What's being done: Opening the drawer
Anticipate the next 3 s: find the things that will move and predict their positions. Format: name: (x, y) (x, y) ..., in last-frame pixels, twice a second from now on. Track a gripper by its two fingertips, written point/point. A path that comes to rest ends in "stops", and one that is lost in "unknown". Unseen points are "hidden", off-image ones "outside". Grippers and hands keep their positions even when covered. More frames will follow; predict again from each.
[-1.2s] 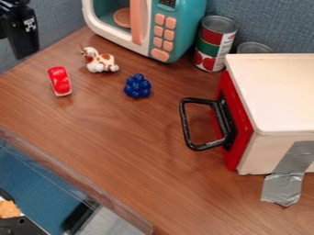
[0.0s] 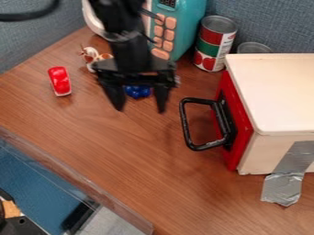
wooden drawer with red front and black handle: (260, 121) (260, 121) (260, 121) (253, 121) (241, 120) (213, 122) (196, 123)
black robot gripper: (120, 110)/(161, 113) (142, 120)/(179, 122) (164, 130)/(197, 131) (168, 134)/(192, 136) (159, 135)/(172, 137) (130, 134)/(145, 136) (111, 138)/(128, 141)

